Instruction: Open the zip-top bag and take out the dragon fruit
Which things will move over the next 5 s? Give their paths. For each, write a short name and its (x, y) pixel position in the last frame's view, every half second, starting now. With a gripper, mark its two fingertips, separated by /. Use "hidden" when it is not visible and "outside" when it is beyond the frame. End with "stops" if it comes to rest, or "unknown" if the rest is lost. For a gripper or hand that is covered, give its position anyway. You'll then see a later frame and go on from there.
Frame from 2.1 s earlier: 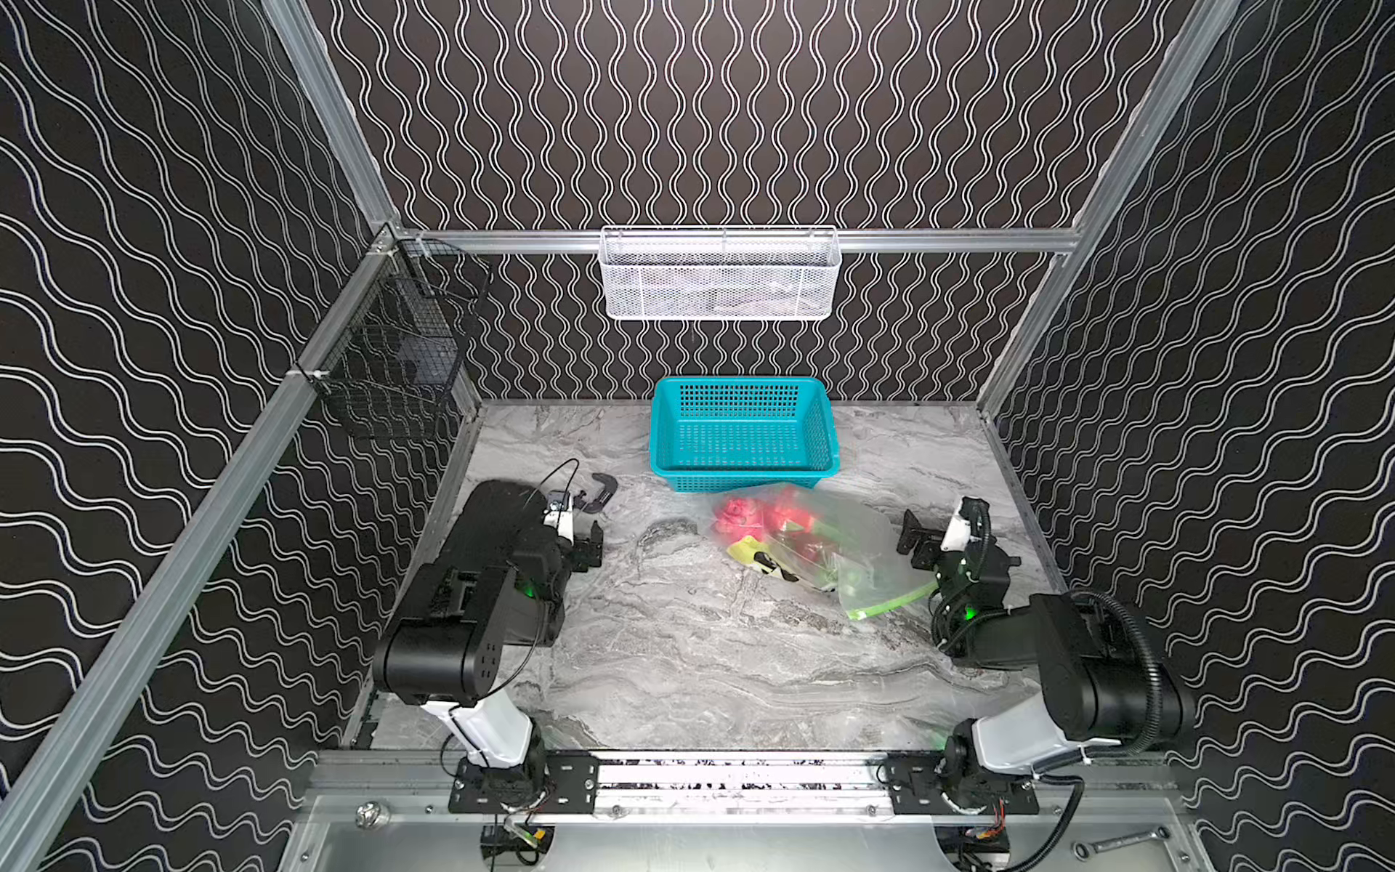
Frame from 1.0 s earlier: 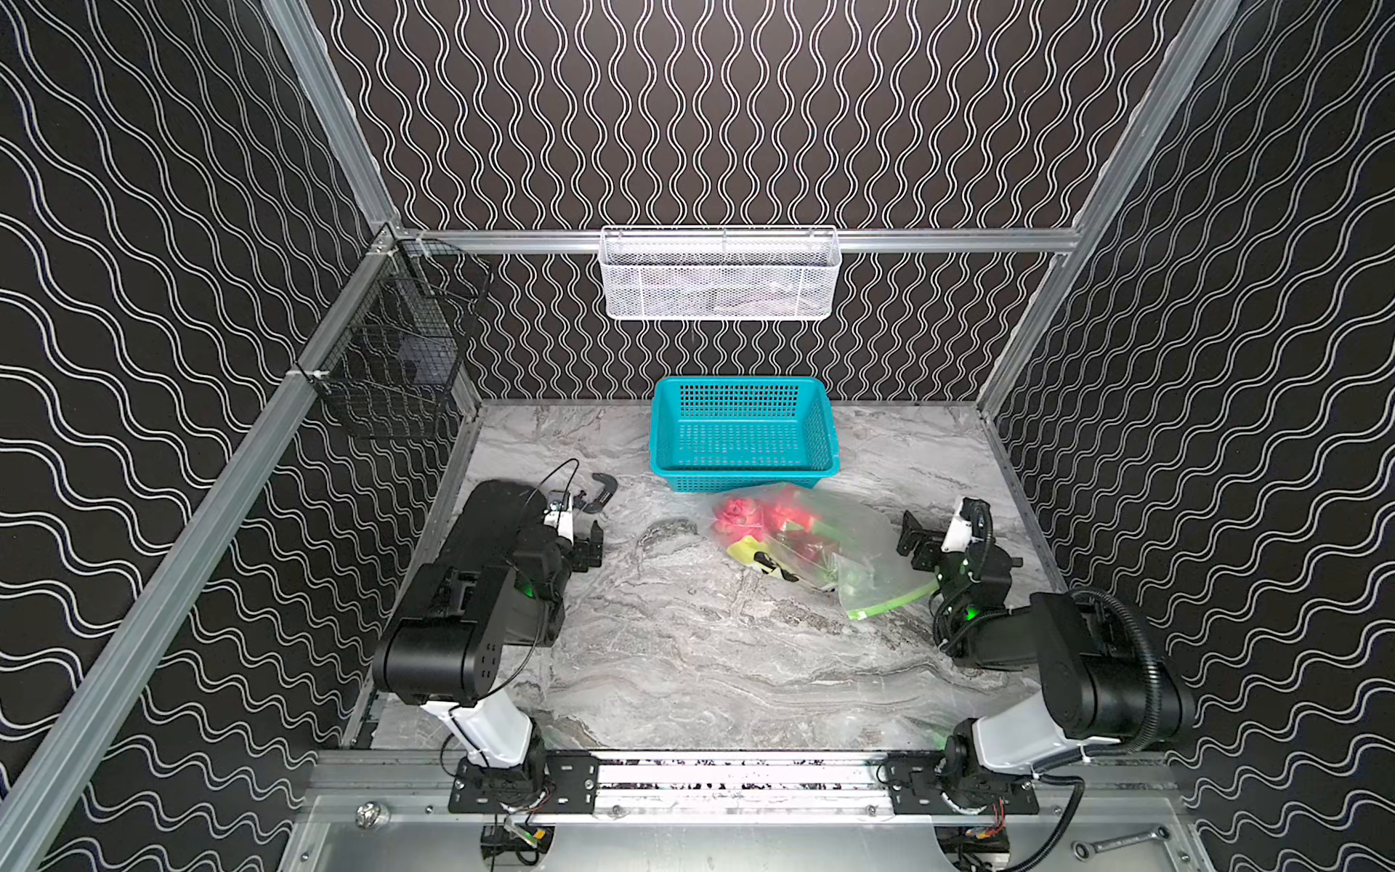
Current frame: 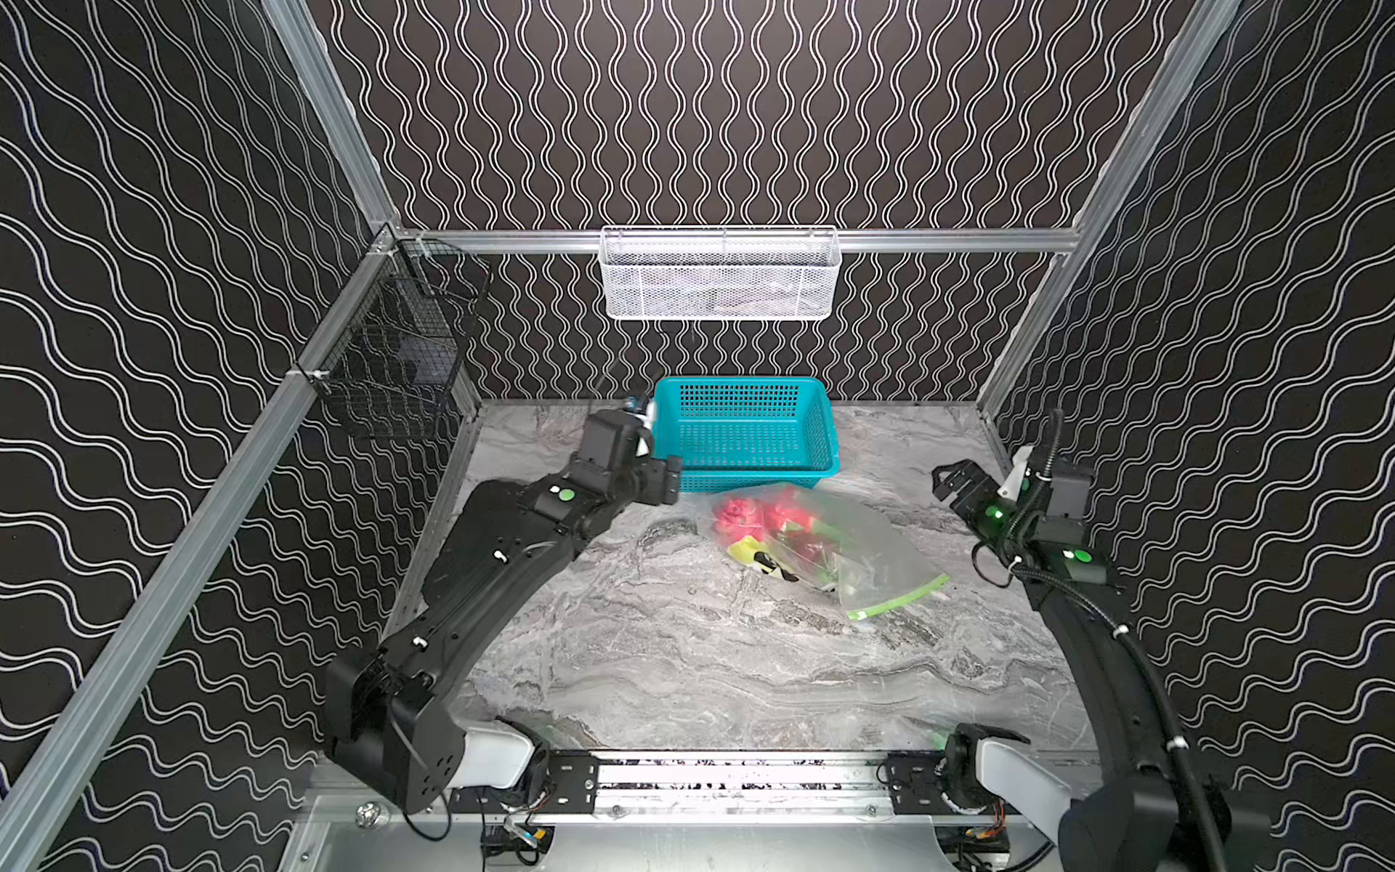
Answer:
clear zip-top bag with panda print: (822, 549) (815, 547) (809, 545) (802, 534) (798, 512) (785, 508) (781, 510) (778, 511) (776, 517) (771, 532) (769, 536)
pink dragon fruit with green tip: (789, 519) (789, 519) (789, 519) (787, 514) (778, 508) hidden hidden hidden (762, 526) stops
red dragon fruit with green scales: (741, 523) (741, 523) (741, 523) (741, 523) (741, 528) hidden hidden hidden (723, 543) stops
left gripper: (682, 464)/(680, 497) (707, 508)/(689, 546) (732, 552)/(697, 595) (748, 569)/(702, 608) (774, 547)/(774, 578) (767, 499)/(763, 532) (780, 488)/(772, 517) (760, 476)/(756, 489) (741, 486)/(738, 495) (747, 501)/(745, 510) (752, 504)/(752, 513)
right gripper: (935, 469)/(937, 497) (908, 519)/(911, 553) (881, 569)/(885, 608) (889, 547)/(894, 558) (852, 456)/(854, 464) (800, 443)/(802, 451) (789, 450)/(791, 459) (802, 464)/(802, 478) (816, 480)/(817, 499) (783, 487)/(785, 500) (759, 499)/(759, 510)

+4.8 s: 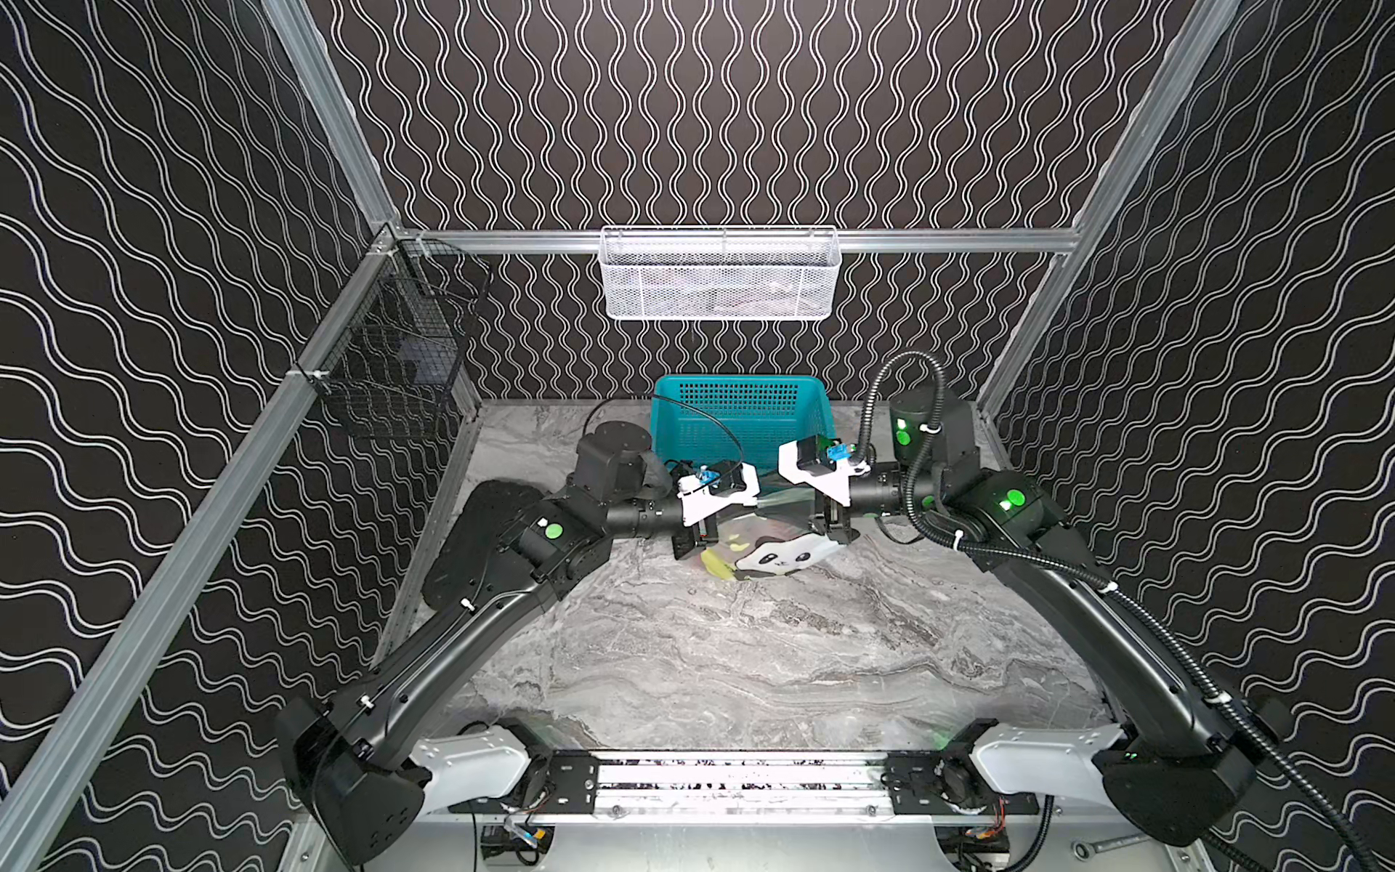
left gripper: (752, 504)/(752, 512) (752, 506)/(752, 514) (752, 507)/(752, 516) (752, 508)/(752, 517) (745, 510)/(745, 518) (726, 475)/(726, 484) (713, 456)/(713, 464) (712, 457)/(712, 465) (718, 483)/(718, 492) (718, 494)/(718, 503) (721, 497)/(721, 505)
right gripper: (763, 497)/(763, 508) (752, 501)/(752, 512) (750, 503)/(750, 514) (750, 504)/(750, 514) (760, 507)/(760, 516) (812, 511)/(812, 520) (850, 535)/(850, 543) (858, 548)/(858, 556) (826, 476)/(814, 508) (781, 470)/(771, 500) (768, 497)/(765, 510)

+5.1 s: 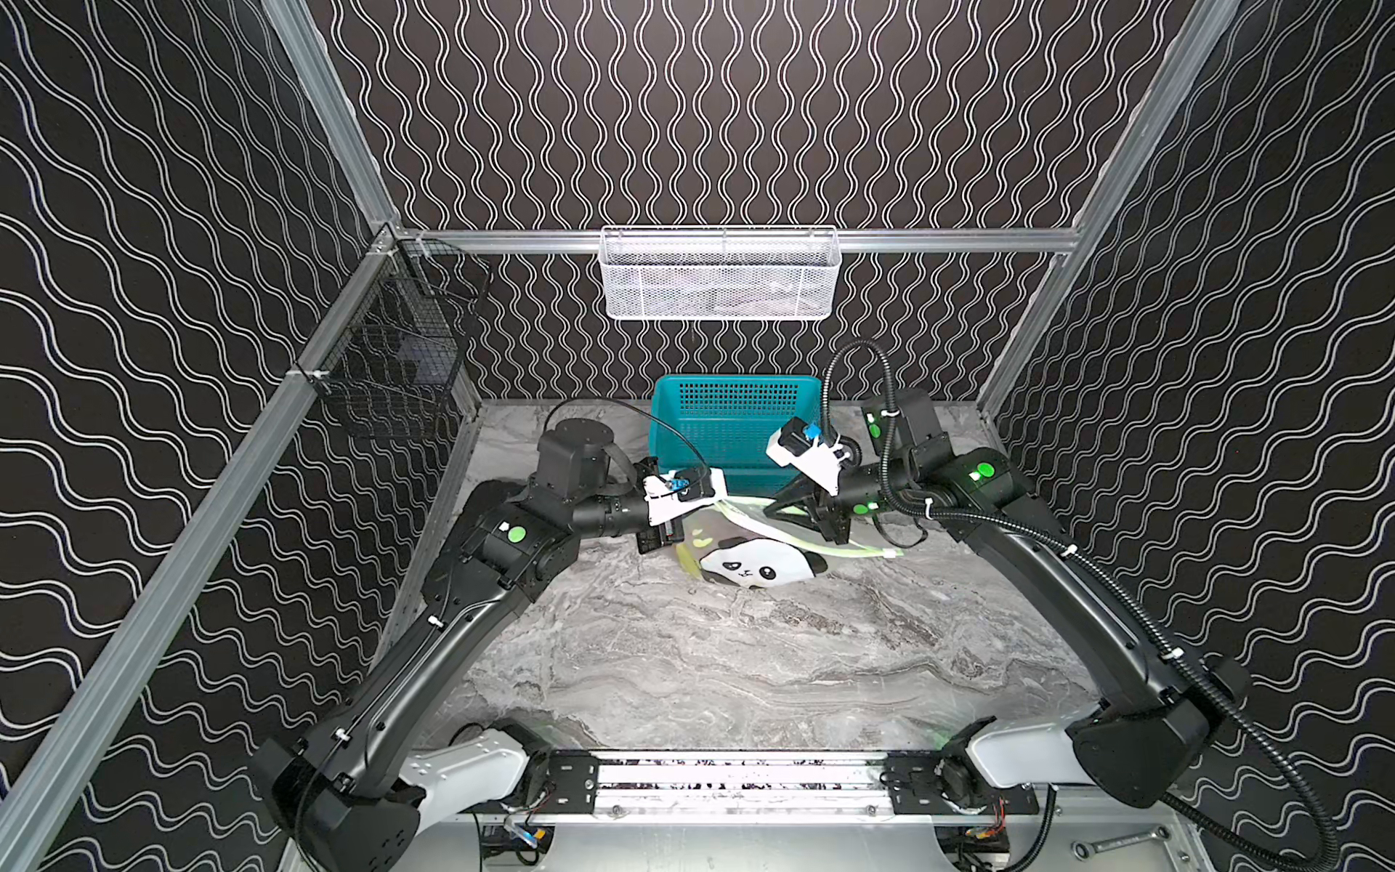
clear zip-top bag with panda print: (769, 543) (762, 531) (722, 523) (701, 508) (696, 509) (691, 512) (691, 514) (691, 516) (678, 501) (631, 494) (701, 563)
pink dragon fruit with green tip: hidden hidden hidden hidden hidden (730, 565) (730, 565) (730, 565) (695, 546) (597, 561) (680, 597)
red dragon fruit with green scales: hidden hidden (671, 565) (658, 556) hidden hidden (687, 536) (687, 536) (667, 525) (564, 586) (636, 610)
left gripper: (721, 497)/(721, 506) (713, 495)/(712, 506) (659, 496)/(651, 520) (657, 498)/(652, 525) (678, 534)/(676, 555) (672, 524)/(666, 551) (673, 512)/(662, 545) (674, 507)/(662, 535) (646, 467)/(642, 480) (667, 392)/(665, 403) (759, 505)/(757, 516)
right gripper: (767, 504)/(765, 512) (765, 471)/(763, 479) (732, 411)/(730, 420) (715, 407)/(713, 417) (704, 413)/(702, 422) (693, 419)/(691, 428) (693, 422)/(691, 431) (697, 426)/(695, 434) (714, 427)/(711, 436) (742, 467)/(740, 476) (805, 555)/(803, 564)

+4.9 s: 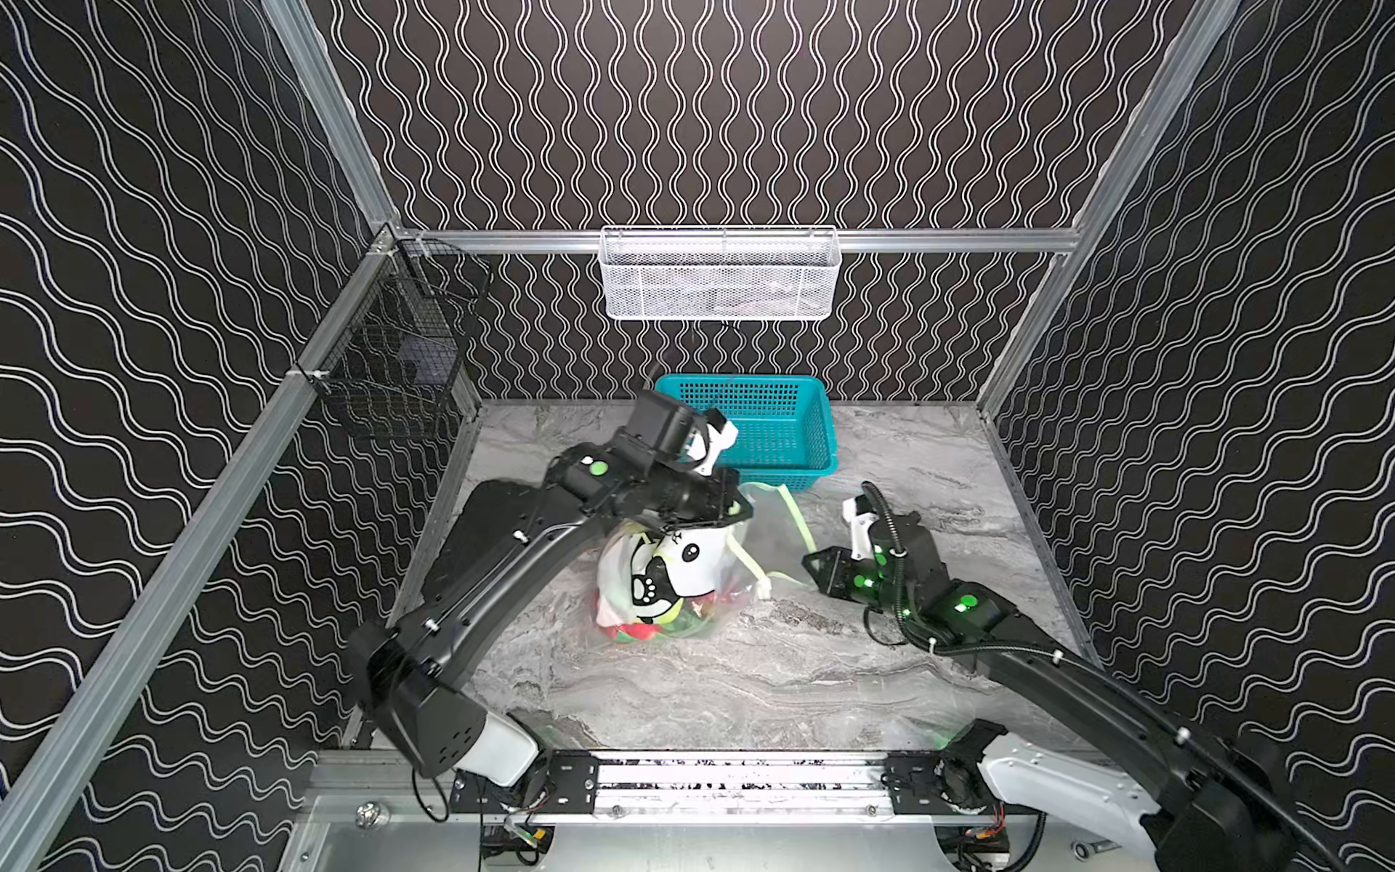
clear zip-top bag with panda print: (697, 562) (719, 567) (718, 576) (723, 585) (712, 585) (697, 579) (699, 566) (708, 550) (734, 544) (740, 522) (771, 544)
pink dragon fruit with green tip: (678, 597) (695, 595) (695, 595) (695, 595) (692, 595) (683, 589) (698, 565) (755, 526) (794, 520) (801, 461) (836, 397)
red dragon fruit with green scales: (634, 610) (647, 606) (647, 608) (645, 610) (640, 609) (637, 606) (637, 603) (648, 597) (675, 597) (685, 596) (697, 596)
left gripper: (752, 504)/(750, 514) (803, 514)/(800, 528) (801, 508)/(793, 532) (650, 537)/(649, 563) (626, 550)/(624, 574) (622, 555)/(620, 576) (621, 554)/(619, 570) (621, 547)/(619, 564) (620, 541)/(619, 560) (623, 530)/(623, 548) (627, 525)/(627, 544)
right gripper: (806, 556)/(804, 565) (795, 549)/(793, 565) (778, 571)/(783, 598) (745, 571)/(752, 609) (713, 560)/(721, 607) (678, 560)/(689, 604) (697, 545)/(704, 583) (750, 512)/(750, 545) (790, 507)/(791, 538) (793, 465)/(788, 490) (821, 407)/(814, 427)

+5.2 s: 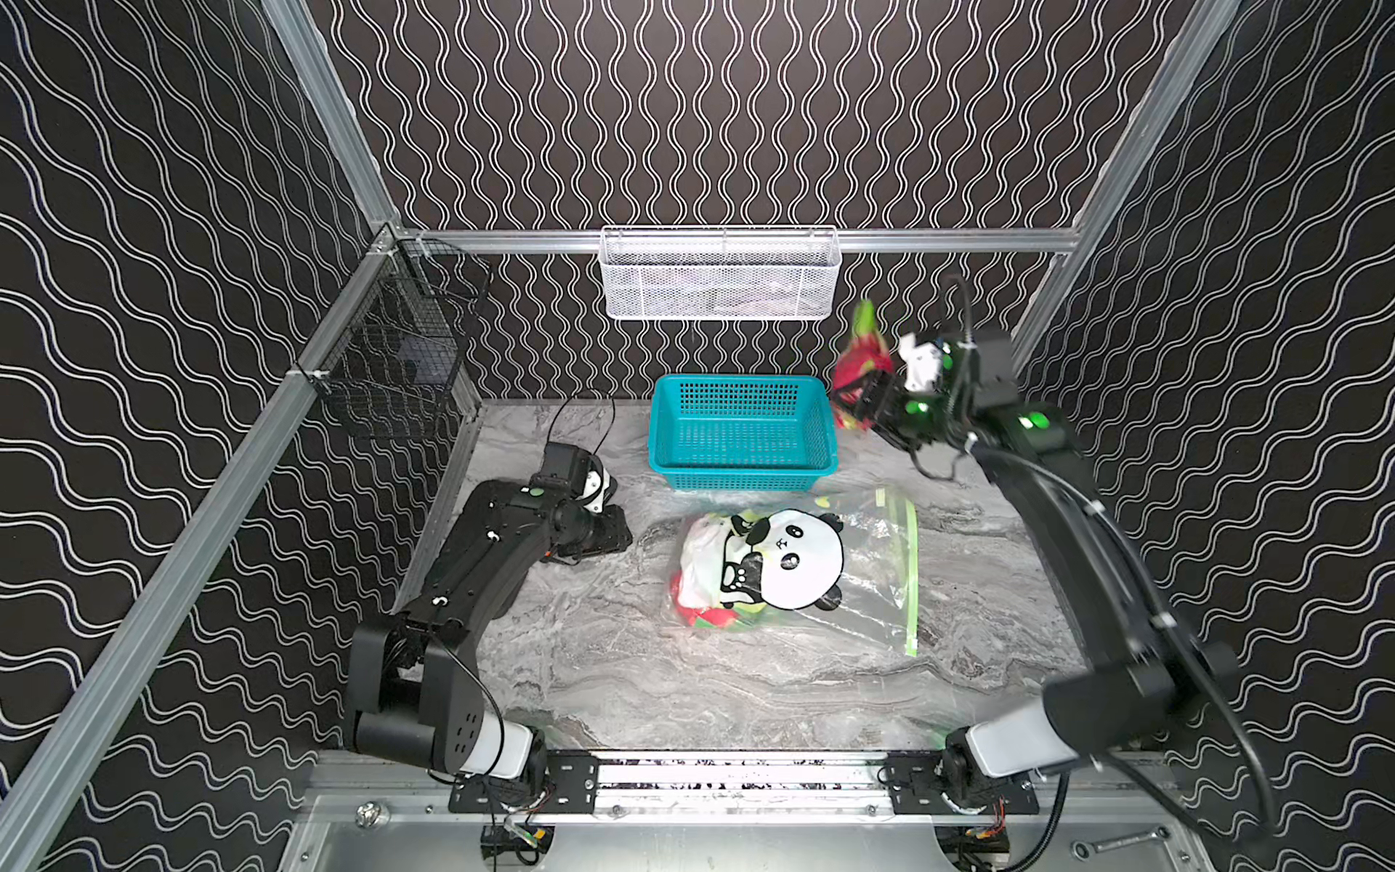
clear zip-top bag with panda print: (796, 567) (796, 567) (796, 567) (796, 567) (796, 567) (796, 567) (793, 565) (789, 563) (786, 562) (777, 567) (764, 576)
pink dragon fruit with green tip: (861, 375) (782, 405) (766, 417) (757, 425) (757, 439) (745, 440) stops
left gripper: (628, 525)/(628, 545) (634, 527)/(634, 548) (649, 522)/(650, 546) (662, 517)/(664, 541) (666, 517)/(669, 541) (667, 520)/(670, 544) (666, 529)/(668, 553) (667, 539)/(664, 562) (668, 548)/(659, 570) (670, 555)/(657, 577) (671, 560)/(656, 582)
right gripper: (844, 381)/(837, 401) (774, 398)/(772, 420) (766, 400)/(772, 429) (777, 382)/(799, 419) (858, 424)/(876, 451) (946, 526)/(953, 548) (907, 543)/(912, 574) (882, 541)/(888, 577) (852, 540)/(859, 578) (804, 548)/(812, 588) (751, 564)/(762, 605)

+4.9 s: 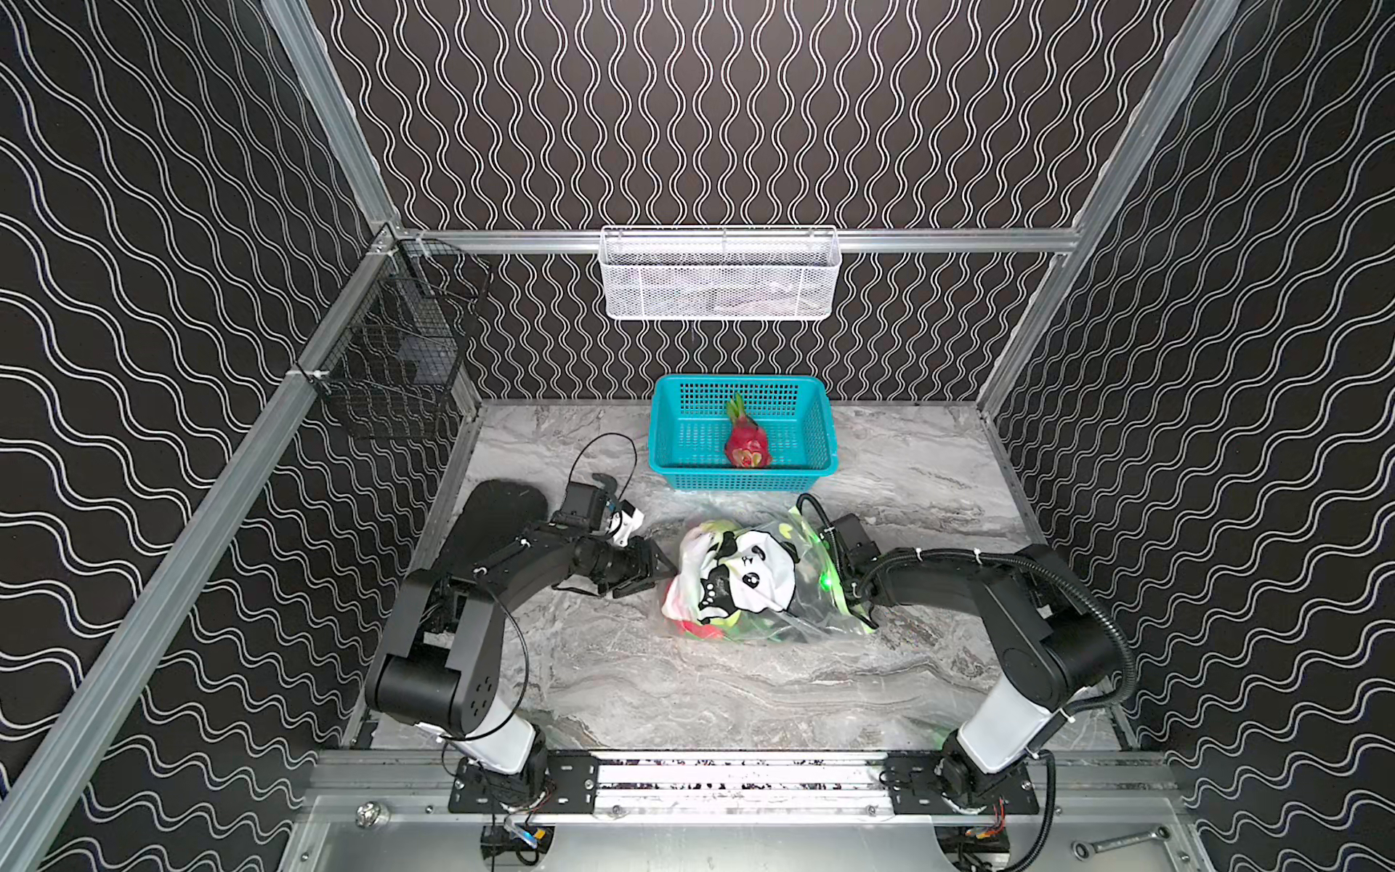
clear zip-top bag with panda print: (765, 576) (753, 580) (743, 578) (764, 574) (798, 571) (802, 586) (802, 586) (802, 586) (784, 578) (752, 577) (724, 576)
red dragon fruit with green scales: (704, 606) (696, 608) (689, 608) (708, 606) (739, 602) (745, 606) (748, 606) (750, 604) (766, 593) (793, 584) (815, 576)
left gripper: (671, 560)/(656, 582) (668, 561)/(654, 583) (663, 562)/(650, 584) (668, 569)/(650, 591) (678, 580)/(652, 602) (700, 608)/(676, 634) (713, 582)/(695, 617) (711, 576)/(704, 586) (670, 557)/(666, 566) (631, 551)/(627, 560) (601, 550)/(596, 559)
right gripper: (754, 562)/(765, 604) (737, 573)/(749, 611) (735, 581)/(743, 610) (758, 581)/(762, 603) (793, 580)/(798, 602) (787, 586)/(791, 608) (787, 586)/(791, 608) (787, 586)/(791, 608) (810, 583)/(814, 603) (829, 576)/(833, 592) (841, 562)/(845, 576)

